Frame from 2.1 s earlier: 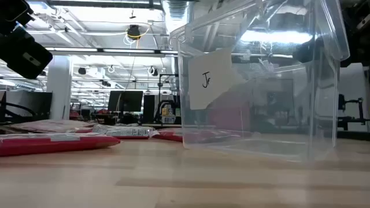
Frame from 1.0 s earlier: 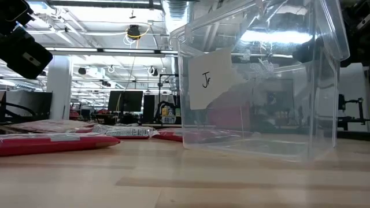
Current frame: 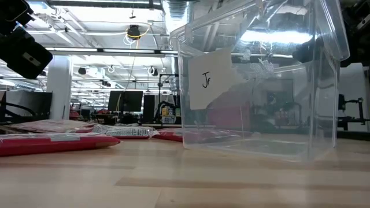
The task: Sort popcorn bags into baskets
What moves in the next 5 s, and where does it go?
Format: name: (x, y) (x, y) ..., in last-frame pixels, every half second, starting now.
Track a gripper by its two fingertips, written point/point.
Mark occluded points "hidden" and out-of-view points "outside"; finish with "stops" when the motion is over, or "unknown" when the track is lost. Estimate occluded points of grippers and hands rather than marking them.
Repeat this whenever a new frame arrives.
robot's left gripper: (12, 29)/outside (55, 31)/(35, 36) outside (82, 29)/(77, 11) (84, 48)/(85, 33) (86, 37)/(87, 22) outside outside outside outside (60, 33)/(69, 28)
robot's right gripper: (302, 49)/(297, 57) (302, 49)/(297, 57) (302, 49)/(297, 57) (302, 47)/(297, 56) (302, 38)/(296, 48) (301, 21)/(296, 34) (297, 27)/(296, 38) (304, 16)/(302, 27) (304, 11)/(301, 22) outside/(307, 2) outside/(304, 4)

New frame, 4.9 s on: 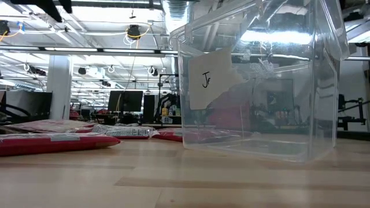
red popcorn bag: (51, 126) (51, 126) (51, 126) (51, 126) (51, 126) (51, 126) (54, 125) (69, 108) (122, 52) (185, 4) (224, 26)
robot's left gripper: (64, 23)/(71, 15) (42, 83)/(57, 79) (33, 117)/(55, 114) (91, 81)/(107, 67) (55, 99)/(70, 100) (36, 125)/(53, 124) (35, 136)/(47, 135) (61, 115)/(62, 114) (124, 52)/(125, 51) (188, 7)/(188, 6) (226, 30)/(227, 29)
robot's right gripper: outside/(304, 4) outside/(306, 12) outside/(306, 13) outside/(306, 13) outside/(307, 14) outside/(307, 15) outside/(307, 15) (303, 1)/(308, 17) (303, 1)/(308, 16) (304, 4)/(309, 19) (306, 6)/(310, 21)

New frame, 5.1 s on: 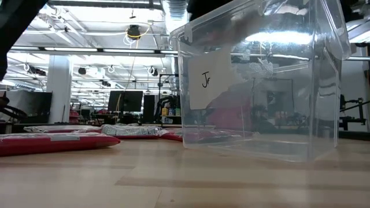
red popcorn bag: (231, 30) (235, 34) (261, 50) (259, 120) (257, 137) stops
red popcorn bag: (62, 130) (62, 130) (62, 130) (62, 130) (62, 130) (62, 130) (62, 130) (63, 130) (67, 124) (99, 90) (136, 48)
robot's left gripper: (231, 36)/(231, 35) (244, 34)/(245, 33) (247, 61)/(249, 59) (249, 60)/(263, 38) (162, 32)/(166, 27) (105, 81)/(112, 80) (79, 111)/(89, 112) (63, 133)/(74, 132) (73, 134)/(73, 134) (93, 114)/(93, 114) (141, 59)/(141, 59)
robot's right gripper: (306, 6)/(310, 21) (306, 6)/(310, 22) (306, 6)/(310, 22) (306, 6)/(310, 22) (306, 7)/(310, 23) (308, 12)/(312, 26) stops

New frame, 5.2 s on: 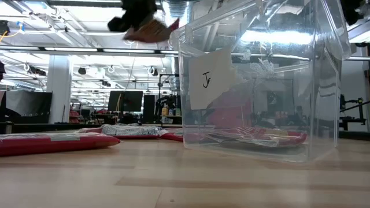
red popcorn bag: (151, 32) (176, 1) hidden hidden (268, 84) (267, 97) (265, 119) (265, 128) stops
red popcorn bag: (122, 132) (122, 132) (122, 132) (122, 132) (122, 132) (122, 132) (122, 132) (122, 132) (122, 132) (119, 126) (116, 120)
robot's left gripper: (154, 37)/(154, 37) outside outside (250, 38)/(250, 38) (255, 63)/(257, 61) (242, 67)/(256, 56) (153, 37)/(158, 32) (123, 78)/(125, 81) (110, 122)/(111, 123) (95, 136)/(96, 138) (98, 125)/(98, 125)
robot's right gripper: (307, 15)/(314, 26) (307, 16)/(314, 26) (308, 16)/(314, 27) (311, 22)/(318, 32) (312, 24)/(319, 34) stops

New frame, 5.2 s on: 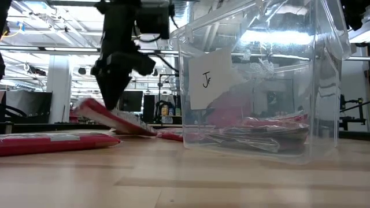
red popcorn bag: (114, 118) (114, 122) (114, 126) (114, 129) (117, 127) (120, 120) (139, 124) (150, 129) (151, 130) (153, 132) (156, 133)
robot's left gripper: (110, 108)/(110, 108) (132, 80)/(132, 80) (111, 110)/(120, 112) (123, 124)/(135, 126) (115, 142)/(118, 143) (120, 122)/(120, 122) (141, 86)/(141, 86) (158, 58)/(158, 58) (151, 96)/(159, 95) (149, 129)/(157, 125) (140, 152)/(142, 151)

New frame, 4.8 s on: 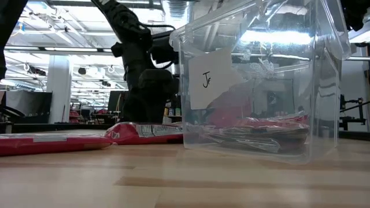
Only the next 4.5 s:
red popcorn bag: (265, 128) (265, 128) (265, 128) (265, 128) (265, 128) (265, 128) (265, 129) (265, 131) (260, 131) (258, 131)
red popcorn bag: (154, 133) (150, 132) (159, 68) (176, 4) (247, 14) (251, 39) (254, 77) (256, 116) (253, 116) (251, 116)
robot's left gripper: (139, 149)/(146, 144) (143, 141)/(144, 141) (146, 67)/(146, 67) outside (237, 3)/(237, 3) (244, 38)/(244, 38) (243, 52)/(244, 50) (236, 66)/(249, 56) (185, 48)/(195, 42) (139, 63)/(149, 64)

